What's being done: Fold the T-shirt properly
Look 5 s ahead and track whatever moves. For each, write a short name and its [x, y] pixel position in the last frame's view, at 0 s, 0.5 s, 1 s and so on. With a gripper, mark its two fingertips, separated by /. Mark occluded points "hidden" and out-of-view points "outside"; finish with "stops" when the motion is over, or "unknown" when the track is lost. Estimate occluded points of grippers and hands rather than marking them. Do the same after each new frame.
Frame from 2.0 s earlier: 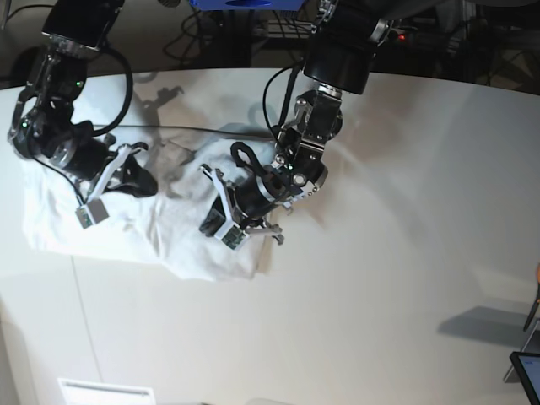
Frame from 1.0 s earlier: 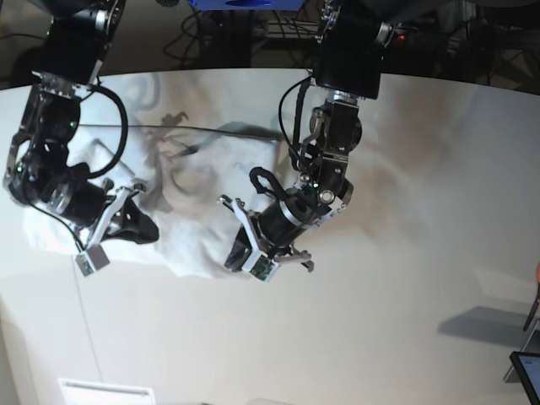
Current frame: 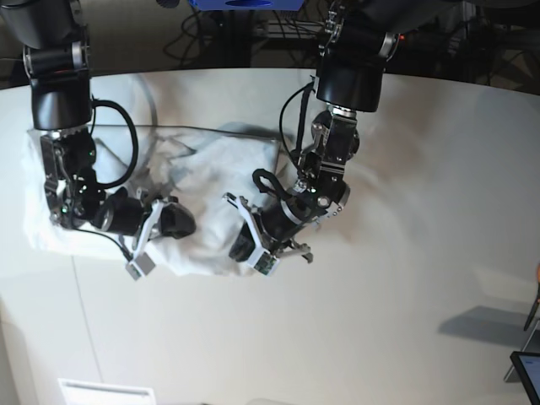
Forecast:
robot's left gripper: [236, 251]/[233, 249] [224, 249]/[220, 246] [226, 262]/[222, 260] [260, 234]/[257, 231] [330, 230]/[326, 229] [340, 205]/[337, 205] [322, 220]/[319, 220] [268, 222]/[265, 221] [268, 221]/[265, 220] [245, 224]/[243, 223] [216, 221]/[213, 220]
robot's right gripper: [195, 227]/[194, 227] [174, 255]/[174, 255] [159, 269]/[159, 270] [32, 241]/[17, 239] [28, 206]/[5, 194] [36, 194]/[15, 180] [55, 201]/[36, 190] [62, 188]/[45, 182] [55, 183]/[53, 182] [49, 202]/[46, 202] [63, 214]/[60, 214]

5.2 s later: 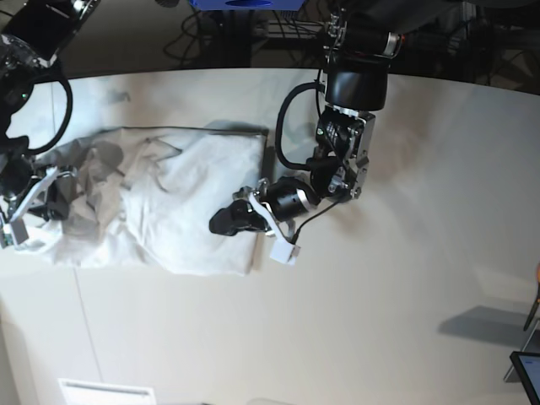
white T-shirt: [153, 202] [175, 202] [182, 200] [193, 199] [194, 199] [194, 198] [196, 198] [199, 197] [201, 195] [201, 195] [206, 197]
robot's left gripper: [215, 224]/[212, 223] [215, 225]/[213, 224] [215, 229]/[212, 228] [214, 231]/[211, 231] [219, 232]/[216, 231] [251, 255]/[249, 255] [305, 274]/[303, 273] [323, 263]/[321, 262] [348, 260]/[346, 259] [333, 243]/[330, 242] [275, 218]/[272, 217]
robot's right gripper: [68, 214]/[64, 215] [127, 209]/[123, 211] [156, 213]/[153, 214] [209, 198]/[206, 200] [209, 199]/[205, 200] [230, 197]/[216, 205] [277, 177]/[264, 186] [272, 206]/[258, 218] [135, 244]/[135, 244] [105, 196]/[105, 196] [173, 187]/[173, 187]

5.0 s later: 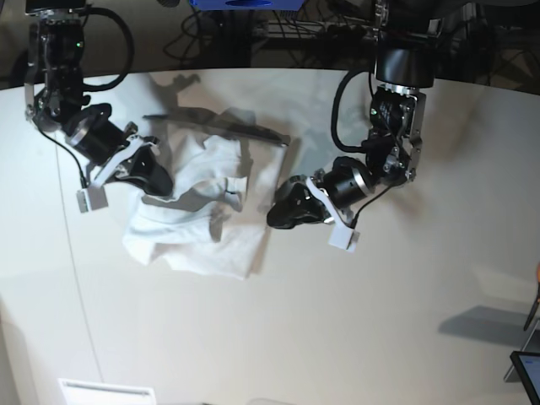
white T-shirt: [206, 197] [216, 196] [224, 194] [224, 194] [224, 194] [224, 194] [224, 194] [224, 194] [224, 194] [224, 195] [230, 200]
robot's left gripper: [275, 218]/[272, 217] [284, 226]/[282, 225] [308, 238]/[305, 236] [321, 235]/[318, 234] [319, 235]/[317, 233] [266, 231]/[263, 227] [305, 230]/[270, 188] [285, 247]/[257, 216] [261, 238]/[240, 213] [233, 235]/[215, 210] [253, 250]/[251, 248]
robot's right gripper: [173, 187]/[173, 187] [223, 172]/[223, 172] [248, 190]/[247, 191] [179, 207]/[166, 214] [212, 196]/[181, 217] [196, 204]/[165, 221] [160, 207]/[129, 217] [165, 207]/[135, 217] stops

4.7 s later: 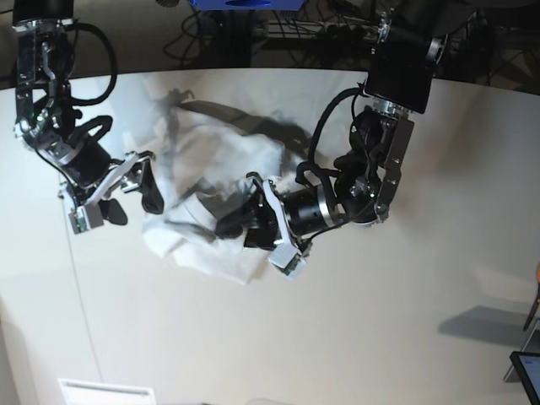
white T-shirt: [224, 195] [235, 203] [239, 208] [244, 213] [245, 215] [244, 215] [254, 225] [277, 242] stops
robot's left gripper: [226, 231]/[220, 223] [262, 261]/[260, 259] [274, 238]/[272, 237] [277, 263]/[275, 262] [276, 269]/[273, 267] [276, 267]/[273, 265] [292, 262]/[288, 260] [315, 276]/[311, 274] [324, 278]/[312, 272] [388, 271]/[354, 262] [373, 225]/[352, 214]
robot's right gripper: [165, 207]/[134, 217] [165, 207]/[135, 217] [192, 198]/[163, 217] [241, 221]/[240, 222] [229, 258]/[229, 258] [225, 267]/[224, 267] [220, 264]/[220, 264] [220, 238]/[220, 238] [239, 242]/[238, 242] [238, 236]/[238, 236] [256, 196]/[256, 196]

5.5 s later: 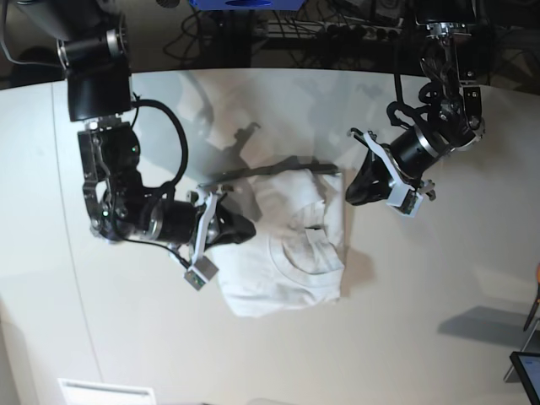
white T-shirt: [277, 242] [275, 241] [274, 241] [273, 240] [273, 240] [273, 240] [273, 240] [273, 240] [265, 247] [247, 257] [226, 263]
robot's left gripper: [350, 193]/[348, 191] [344, 187]/[342, 186] [311, 174]/[309, 172] [296, 201]/[296, 201] [300, 191]/[299, 191] [294, 200]/[294, 200] [324, 189]/[324, 189] [334, 162]/[333, 162] [330, 202]/[330, 202] [289, 269]/[289, 269] [306, 329]/[306, 329]
robot's right gripper: [255, 227]/[255, 227] [265, 285]/[265, 285] [256, 254]/[256, 254] [197, 240]/[197, 240] [186, 226]/[186, 226] [180, 219]/[179, 219] [172, 220]/[172, 220] [186, 198]/[186, 199] [207, 184]/[207, 184] [259, 145]/[259, 145] [215, 154]/[215, 154]

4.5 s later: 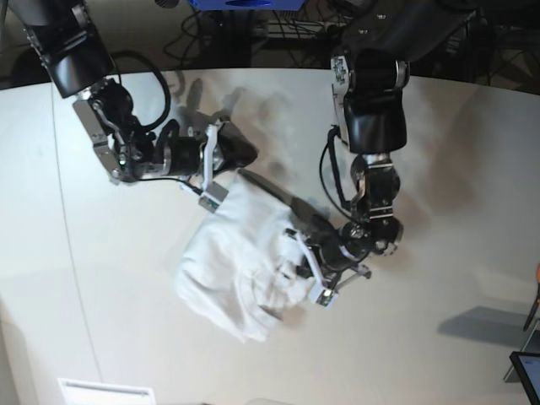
white T-shirt: [248, 256] [227, 262] [218, 265] [219, 265] [217, 267] [211, 270] [231, 237] stops
robot's left gripper: [297, 265]/[296, 264] [303, 329]/[302, 329] [343, 236]/[342, 236] [325, 217]/[325, 217] [266, 252]/[266, 251] [248, 279]/[248, 279] [260, 303]/[260, 303] [302, 323]/[302, 323] [300, 295]/[299, 295] [223, 231]/[223, 231] [255, 227]/[255, 227]
robot's right gripper: [255, 149]/[255, 149] [224, 147]/[224, 147] [157, 247]/[157, 247] [198, 259]/[197, 259] [173, 281]/[172, 281] [178, 254]/[178, 254] [202, 215]/[202, 215] [193, 224]/[193, 224] [198, 246]/[198, 246] [179, 256]/[179, 256] [176, 233]/[175, 233]

